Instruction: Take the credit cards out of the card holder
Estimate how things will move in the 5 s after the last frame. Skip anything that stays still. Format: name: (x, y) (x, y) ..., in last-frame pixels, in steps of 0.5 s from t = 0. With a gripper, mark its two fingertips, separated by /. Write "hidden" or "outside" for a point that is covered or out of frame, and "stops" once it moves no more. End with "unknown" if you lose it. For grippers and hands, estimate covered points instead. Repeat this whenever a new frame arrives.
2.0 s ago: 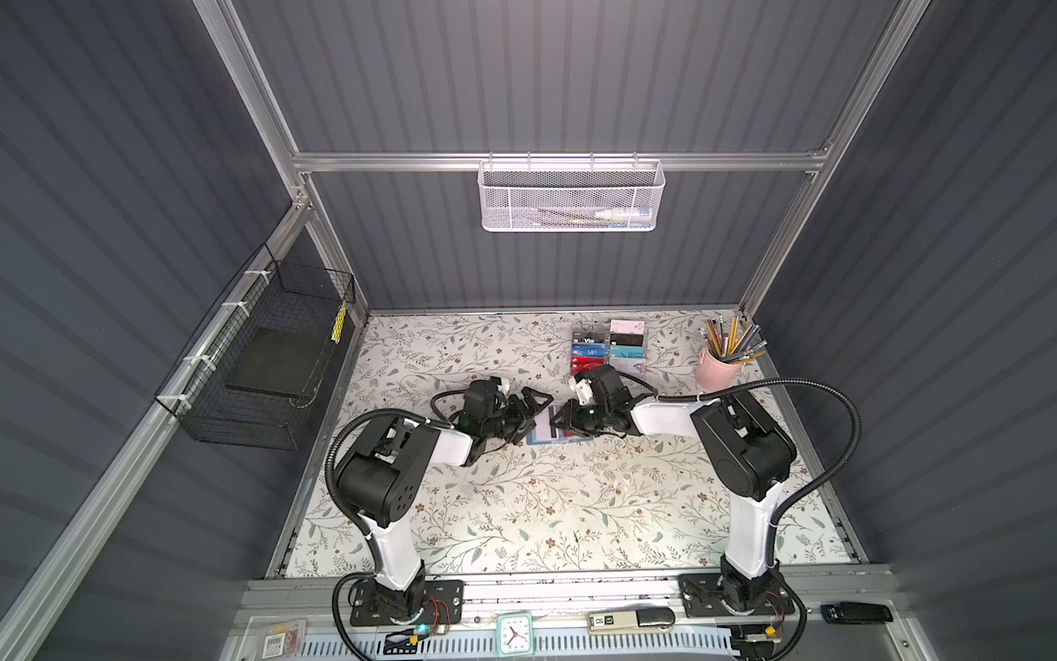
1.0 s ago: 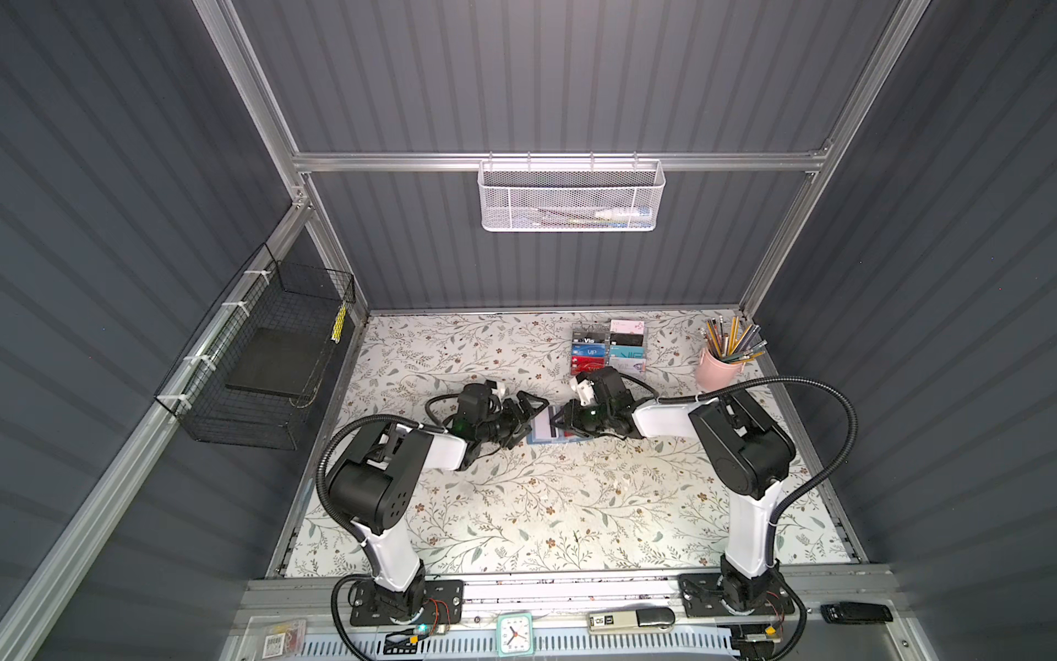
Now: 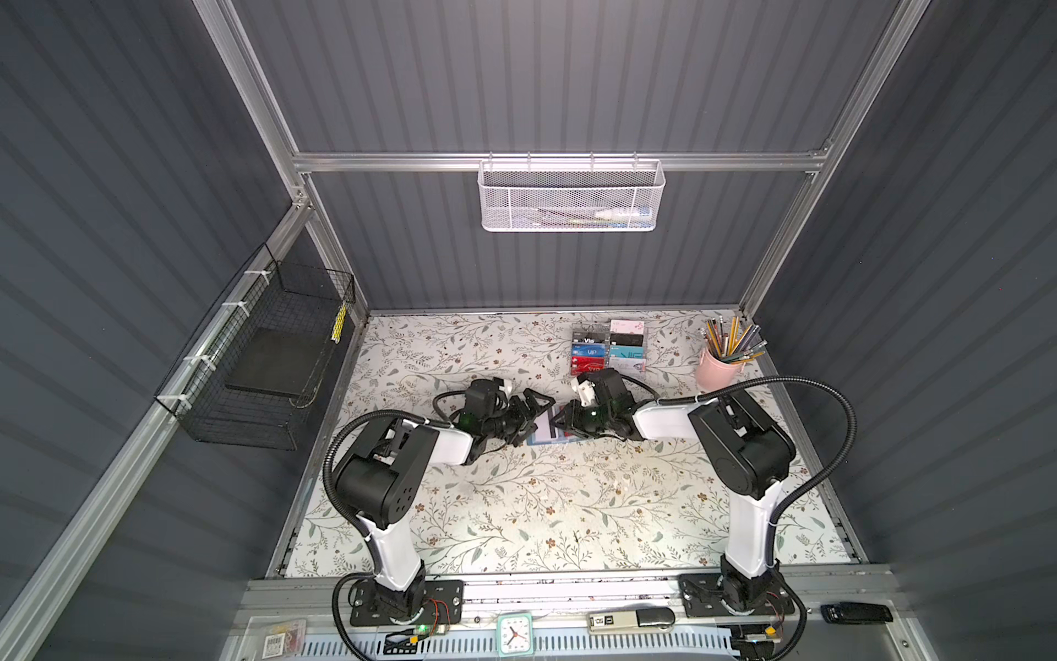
pale pink credit card: (545, 421) (544, 421) (543, 421) (542, 421) (542, 420) (543, 420) (546, 418) (548, 417) (556, 411) (566, 405) (567, 399)
robot's right gripper: (552, 420)/(557, 423) (551, 420)/(557, 422) (551, 420)/(556, 423) (550, 420)/(553, 422) (547, 418)/(550, 420) (552, 418)/(553, 419) (555, 416)/(556, 416) (559, 413)/(559, 414) (565, 410)/(565, 410) (576, 399)/(576, 399) (577, 397)/(577, 397)

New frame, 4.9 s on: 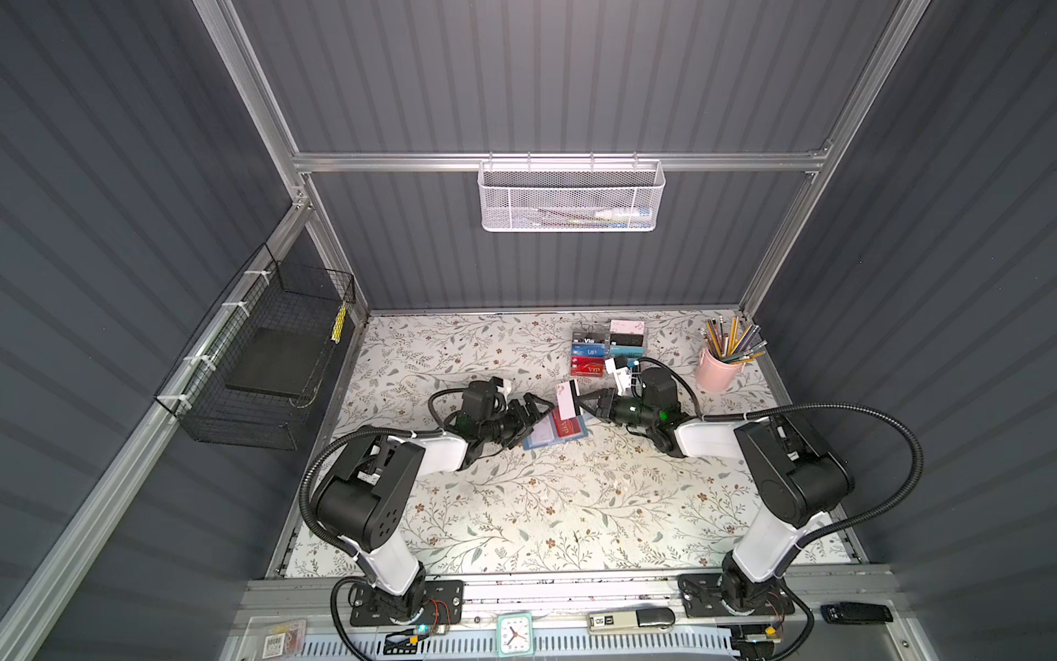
pale pink credit card: (568, 400) (565, 393) (564, 393) (563, 393) (562, 393) (568, 376) (580, 353) (580, 354) (585, 355) (587, 363) (585, 376)
robot's left gripper: (534, 427)/(554, 407) (547, 408)/(561, 391) (557, 398)/(566, 388) (560, 395)/(562, 393) (563, 394)/(563, 393) (561, 375)/(561, 374) (576, 354)/(576, 353) (577, 354)/(577, 354) (574, 364)/(579, 355) (554, 368)/(578, 347) (550, 372)/(578, 350)
robot's right gripper: (577, 399)/(577, 399) (574, 393)/(575, 393) (572, 398)/(572, 398) (572, 396)/(572, 396) (572, 395)/(575, 398) (592, 383)/(599, 391) (588, 369)/(595, 377) (586, 366)/(588, 369) (589, 365)/(589, 365) (596, 376)/(596, 376) (595, 398)/(595, 397)

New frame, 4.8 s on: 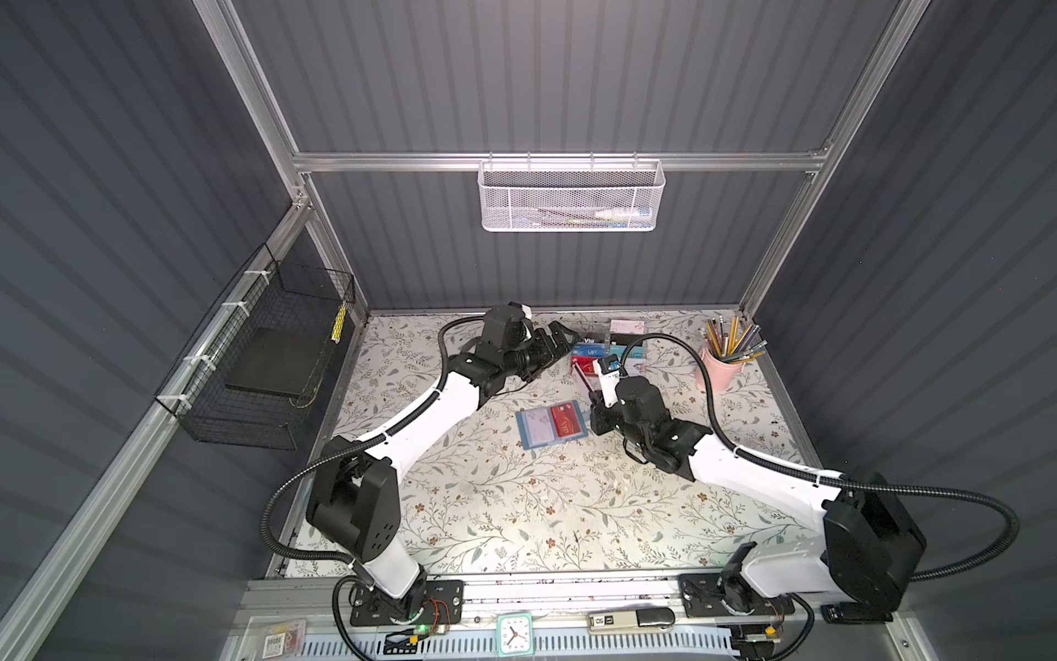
pale pink credit card: (583, 375) (587, 376) (588, 378) (586, 380) (584, 378) (582, 374) (581, 369) (588, 366) (608, 365) (616, 369) (611, 375)
robot's left gripper: (552, 360)/(579, 338) (557, 380)/(582, 360) (569, 374)/(588, 359) (578, 370)/(587, 363) (583, 370)/(585, 368) (584, 370)/(584, 370) (571, 361)/(571, 361) (595, 344)/(596, 344) (616, 350)/(617, 351) (623, 360)/(624, 361) (615, 359)/(615, 360)
robot's right gripper: (590, 392)/(591, 391) (596, 395)/(597, 395) (594, 392)/(594, 391) (593, 393)/(594, 393) (593, 395)/(594, 395) (588, 398)/(602, 392) (618, 381)/(656, 376) (619, 381)/(651, 378) (615, 380)/(639, 373) (617, 375)/(631, 368) (619, 373)/(625, 369)

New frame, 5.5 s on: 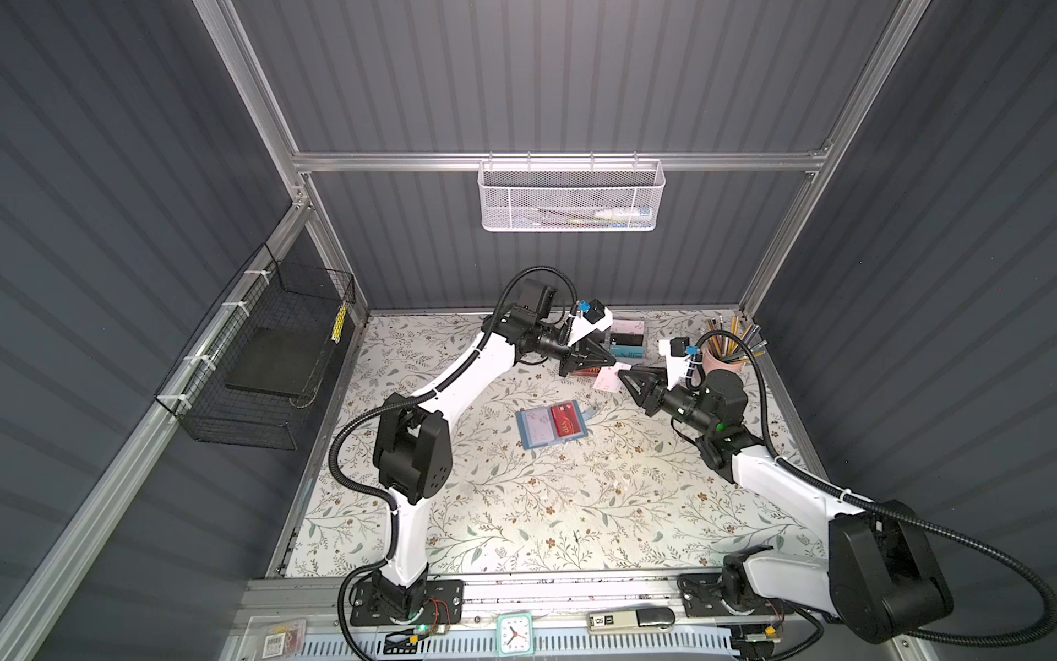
pale pink credit card: (611, 378) (601, 364) (584, 347) (576, 336) (585, 337) (594, 334) (601, 329) (604, 324) (608, 323) stops
robot's left gripper: (615, 363)/(615, 363) (604, 349)/(604, 349) (580, 324)/(580, 325) (570, 307)/(575, 326) (513, 304)/(534, 308) (512, 320)/(551, 322) (471, 316)/(515, 319) (526, 332)/(555, 315) (578, 330)/(588, 306) (596, 327)/(599, 318) (601, 323)/(603, 320)
robot's right gripper: (619, 373)/(626, 369) (608, 365)/(610, 363) (588, 345)/(588, 345) (579, 339)/(579, 339) (591, 342)/(591, 342) (601, 342)/(602, 342) (607, 337)/(607, 337) (610, 333)/(610, 333) stops

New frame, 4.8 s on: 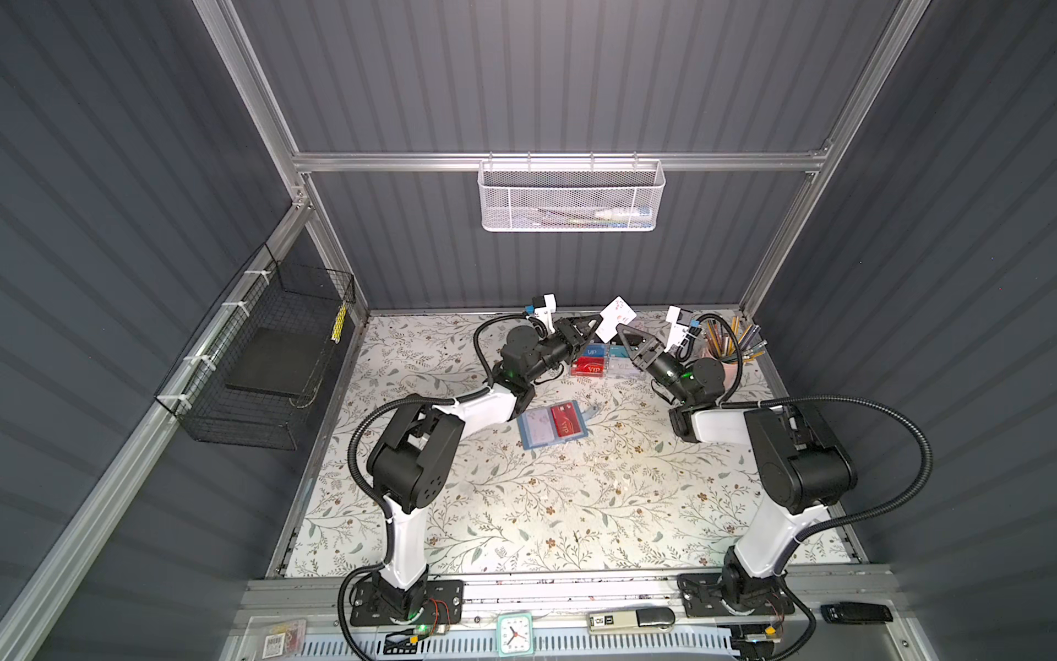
pale pink credit card: (614, 319) (616, 319) (621, 320) (621, 330) (629, 337) (622, 327) (622, 321) (625, 322) (629, 326) (622, 319) (601, 294)
robot's left gripper: (601, 322)/(602, 318) (604, 323)/(604, 322) (612, 323)/(613, 323) (613, 326)/(613, 327) (623, 343)/(623, 344) (615, 323)/(615, 323) (612, 320)/(612, 320) (616, 320)/(616, 321) (625, 328)/(625, 328) (619, 325)/(620, 326) (593, 296)/(594, 297)
robot's right gripper: (616, 329)/(616, 329) (617, 329)/(617, 329) (626, 334)/(629, 334) (655, 341)/(675, 342) (671, 356)/(697, 366) (666, 352)/(691, 364) (662, 353)/(686, 366) (662, 350)/(685, 362) (663, 349)/(685, 362) (664, 351)/(689, 367) (646, 334)/(670, 345)

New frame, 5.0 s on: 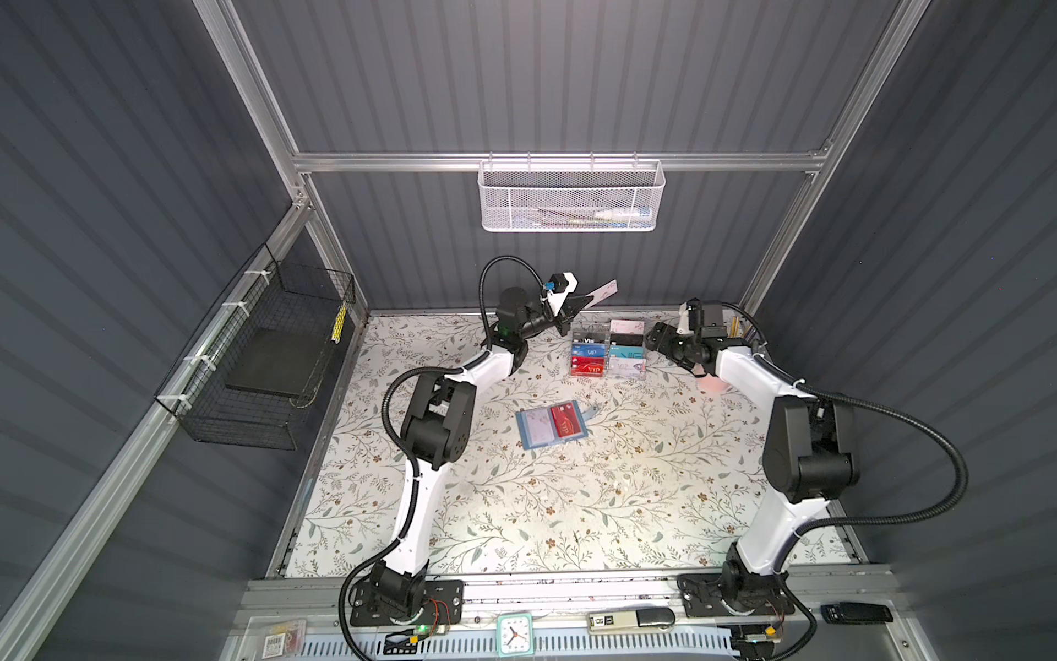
pale pink credit card: (601, 294) (600, 304) (600, 302) (598, 307) (598, 306) (596, 309) (588, 310) (588, 322) (593, 333) (603, 351) (604, 355)
clear card organizer tray: (608, 349) (608, 349) (608, 347) (602, 347) (596, 350) (586, 357) (579, 370) stops
robot's left gripper: (593, 296)/(594, 297) (590, 307)/(591, 307) (591, 306)/(591, 306) (590, 309)/(590, 310) (589, 308)/(589, 309) (588, 311)/(588, 311) (580, 309)/(581, 310) (577, 324)/(578, 325) (585, 333)/(585, 333) (596, 352)/(596, 353) (597, 350)/(597, 351)
robot's right gripper: (646, 334)/(670, 345) (637, 348)/(657, 354) (636, 349)/(651, 352) (631, 354)/(642, 356) (629, 360)/(637, 361) (618, 367)/(625, 367) (608, 384)/(617, 385) (610, 387)/(631, 387) (633, 385)/(668, 391) (642, 381)/(675, 391) (641, 380)/(673, 390)

